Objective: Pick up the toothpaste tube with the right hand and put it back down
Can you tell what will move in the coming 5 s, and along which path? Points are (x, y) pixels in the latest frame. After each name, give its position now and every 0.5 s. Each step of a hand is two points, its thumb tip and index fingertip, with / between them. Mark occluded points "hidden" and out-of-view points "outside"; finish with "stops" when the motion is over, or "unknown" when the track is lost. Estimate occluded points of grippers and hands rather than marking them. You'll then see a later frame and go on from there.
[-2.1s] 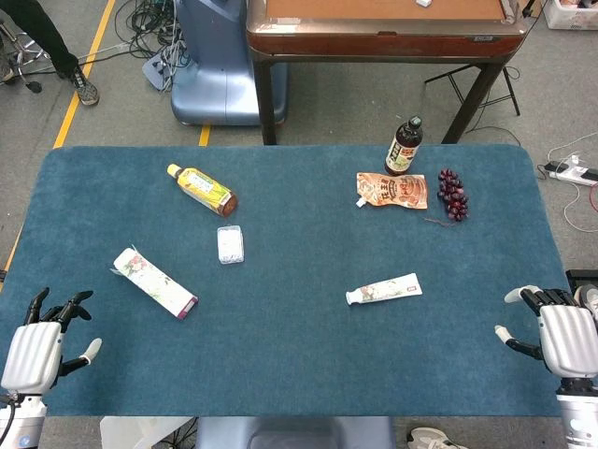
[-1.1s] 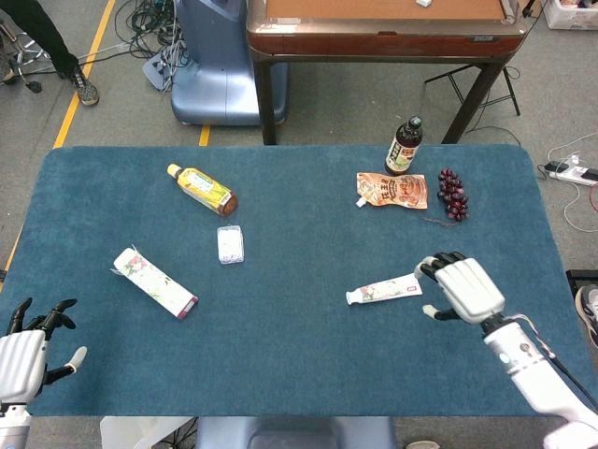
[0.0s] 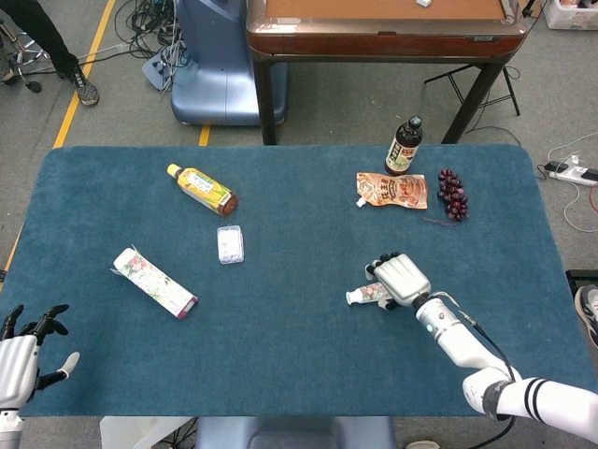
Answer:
white floral toothpaste tube: (385, 289) (385, 289) (385, 289) (381, 287) (376, 283) (349, 289) (329, 297) (319, 300) (315, 302) stops
left robot hand: (78, 354)/(68, 306) (73, 356)/(63, 309) (71, 356)/(61, 310) (81, 350)/(75, 303) (97, 339)/(100, 291) (136, 320)/(150, 272) (188, 335)/(222, 291) (221, 345)/(265, 307) (233, 346)/(278, 310) stops
right robot hand: (380, 302)/(368, 276) (376, 304)/(364, 279) (377, 303)/(367, 281) (373, 299)/(364, 280) (366, 293)/(358, 276) (342, 297)/(333, 280) (326, 307)/(314, 291) (316, 310)/(303, 295) (311, 311)/(299, 296) stops

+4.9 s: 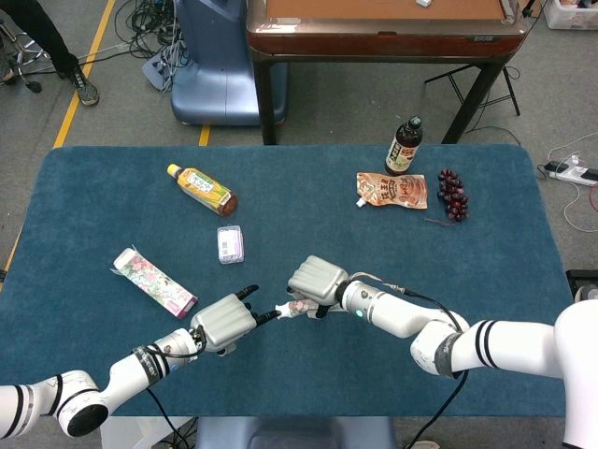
left robot hand: (235, 347)/(280, 312) (232, 346)/(278, 312) (233, 347)/(278, 314) (234, 347)/(278, 314) (234, 349)/(278, 315) (234, 350)/(278, 316) (234, 350)/(279, 316) (234, 350)/(279, 315) (232, 349)/(276, 315) (231, 349)/(275, 316) (217, 340)/(259, 304)

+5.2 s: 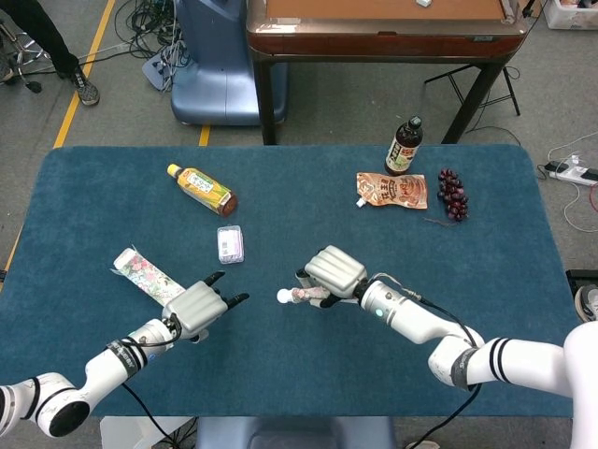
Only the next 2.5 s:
white floral toothpaste tube: (318, 294) (316, 291) (314, 284) (312, 279) stops
left robot hand: (206, 334)/(249, 296) (190, 329)/(228, 287) (184, 327)/(221, 284) (171, 317)/(200, 270) (129, 305)/(139, 251) (94, 309)/(90, 253)
right robot hand: (312, 302)/(306, 286) (312, 299)/(307, 284) (314, 293)/(298, 267) (348, 276)/(323, 234) (428, 268)/(417, 221) (481, 283)/(480, 238)

